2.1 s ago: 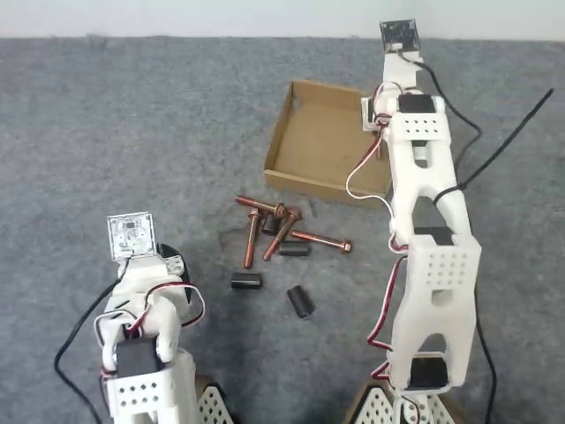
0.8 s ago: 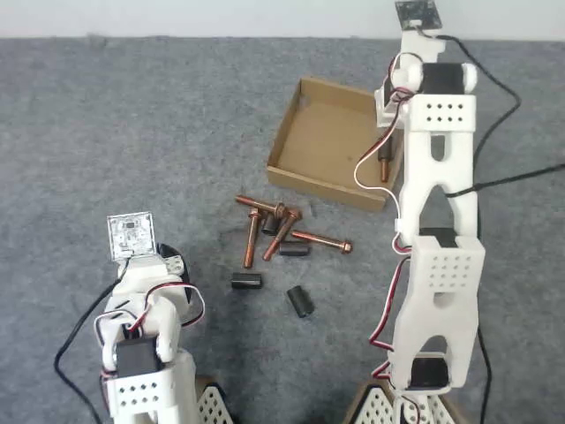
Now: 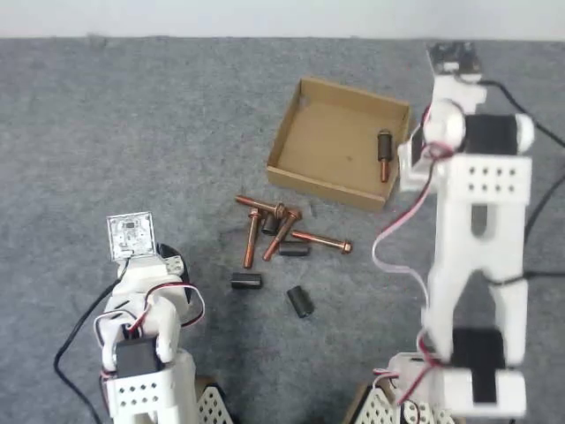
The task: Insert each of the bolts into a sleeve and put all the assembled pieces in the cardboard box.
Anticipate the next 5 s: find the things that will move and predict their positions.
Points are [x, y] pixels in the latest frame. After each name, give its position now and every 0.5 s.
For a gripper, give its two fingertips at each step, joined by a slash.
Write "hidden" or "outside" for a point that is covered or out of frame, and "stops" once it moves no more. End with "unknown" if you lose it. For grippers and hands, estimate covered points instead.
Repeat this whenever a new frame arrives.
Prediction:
black sleeve: [300, 301] [300, 301] [300, 301] hidden hidden hidden hidden hidden [419, 212] [446, 180] [463, 142]
right gripper: [412, 170]/[437, 170] [352, 276]/[375, 268] [321, 299]/[341, 286] [298, 303]/[317, 288] [291, 307]/[311, 292] [292, 306]/[308, 296] [293, 305]/[308, 296] [339, 268]/[355, 262] [412, 214]/[428, 214] [437, 178]/[455, 181] [454, 138]/[472, 140]

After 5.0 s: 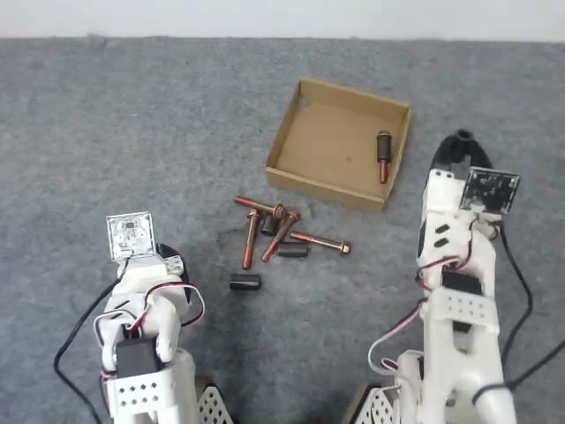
black sleeve: [463, 142] [458, 123] [451, 134] [444, 164] [409, 188] [381, 195] [353, 202] [347, 204] stops
left gripper: [157, 247]/[163, 246] [157, 247]/[163, 246] [157, 247]/[163, 246] [157, 247]/[163, 246] [157, 247]/[163, 246] [157, 247]/[163, 246] [157, 247]/[163, 246] [157, 242]/[163, 241] [161, 232]/[168, 231] [182, 222]/[192, 223] [209, 221]/[225, 223]
right gripper: [454, 138]/[472, 140] [449, 119]/[468, 121] [443, 130]/[462, 132] [436, 159]/[455, 161] [400, 184]/[418, 183] [372, 192]/[390, 190] [345, 200]/[362, 197] [338, 203]/[356, 199] stops

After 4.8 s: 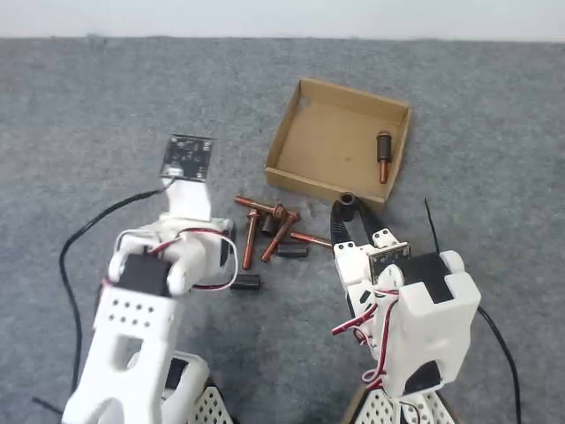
black sleeve: [347, 205] [347, 205] [347, 205] [347, 205] [347, 205] [347, 205] [346, 206] [334, 210] [304, 213] [304, 220] [305, 223]
copper bolt: [252, 238] [252, 238] [252, 238] [252, 238] [252, 239] [251, 239] [246, 237] hidden [217, 218] [218, 206] [238, 181]
left gripper: [205, 221]/[220, 223] [216, 221]/[233, 223] [228, 221]/[247, 224] [238, 222]/[259, 225] [244, 225]/[262, 228] [249, 224]/[258, 226] [239, 222]/[249, 224] [221, 222]/[231, 222] [215, 212]/[225, 212] [215, 197]/[225, 197] [235, 172]/[245, 172]
right gripper: [338, 203]/[356, 200] [338, 203]/[356, 200] [338, 203]/[356, 200] [338, 203]/[356, 200] [338, 203]/[356, 200] [338, 203]/[356, 200] [337, 204]/[354, 200] [325, 209]/[343, 204] [295, 213]/[313, 206] [295, 220]/[313, 213] [297, 223]/[314, 216]

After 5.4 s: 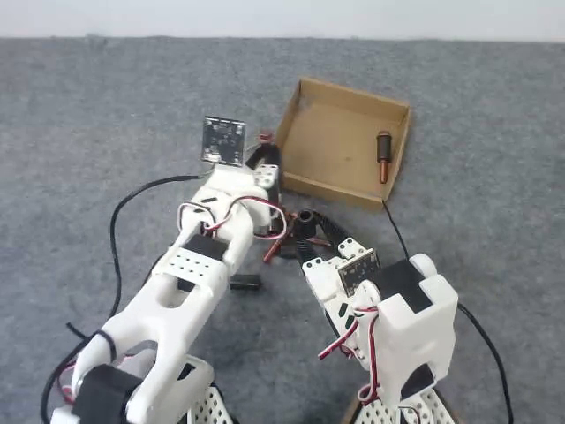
copper bolt: [266, 155] [284, 154] [292, 170] [296, 172] [299, 178] [300, 184] [302, 185] [302, 185] [305, 188] [304, 198] [304, 210]
left gripper: [261, 146]/[271, 148] [279, 143]/[290, 145] [285, 162]/[298, 165] [289, 164]/[301, 167] [293, 170]/[305, 173] [294, 175]/[306, 178] [295, 176]/[308, 179] [295, 177]/[307, 180] [299, 179]/[311, 182] [297, 188]/[309, 192] [295, 197]/[309, 201]

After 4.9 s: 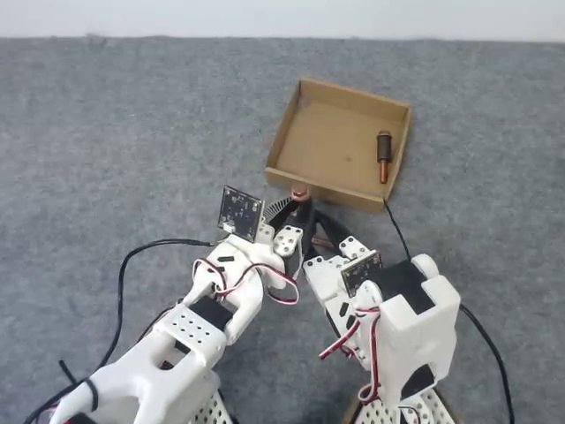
black sleeve: [307, 223] [311, 221] [311, 221] [312, 220] [316, 220] [316, 220] [359, 169] [351, 125] [350, 122] hidden hidden
copper bolt: [302, 208] [311, 222] [311, 222] [312, 222] [317, 222] [317, 222] [358, 171] [351, 131] [351, 128] [364, 144] [367, 165]
left gripper: [294, 197]/[306, 201] [298, 196]/[320, 204] [298, 193]/[321, 201] [273, 191]/[298, 193] [188, 197]/[211, 193] [169, 235]/[176, 233] stops
right gripper: [298, 223]/[316, 215] [302, 221]/[320, 213] [302, 221]/[320, 213] [303, 219]/[322, 211] [307, 217]/[327, 210] [307, 217]/[327, 210] [349, 165]/[370, 163] [342, 121]/[362, 118] [342, 120]/[360, 117] [354, 138]/[372, 135] [357, 159]/[376, 155]

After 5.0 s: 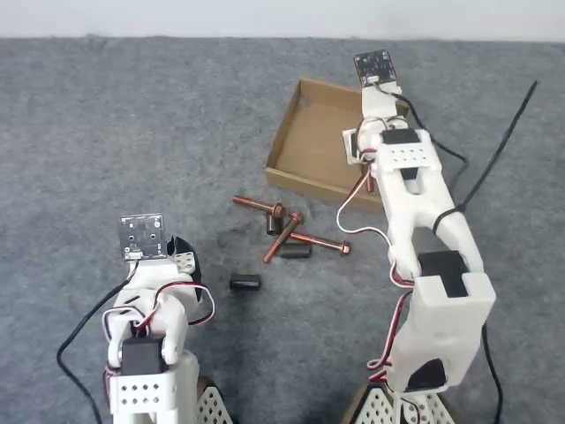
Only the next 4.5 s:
cardboard box: [339, 143] [339, 143] [339, 143] [339, 143] [339, 143] [333, 146] [325, 151] stops
copper bolt with black sleeve: hidden hidden [384, 156] [384, 156] [384, 156] [377, 161] [366, 166] hidden hidden [360, 167]
black sleeve: hidden hidden hidden [356, 160] [356, 160] [348, 166] [341, 172] hidden hidden hidden
copper bolt: [367, 165] [358, 170] hidden [358, 170] [358, 170] [350, 175] [345, 181] [344, 182] [344, 182] hidden
copper bolt: [260, 206] [260, 206] [260, 206] [260, 206] [260, 206] [260, 206] [259, 213] [259, 217] stops
right gripper: [357, 159]/[376, 155] [340, 157]/[365, 152] [301, 176]/[323, 166] [277, 181]/[297, 168] [269, 181]/[288, 167] [264, 191]/[282, 177] [257, 203]/[275, 188] [263, 207]/[281, 192] [278, 208]/[296, 193] [292, 254]/[309, 237]

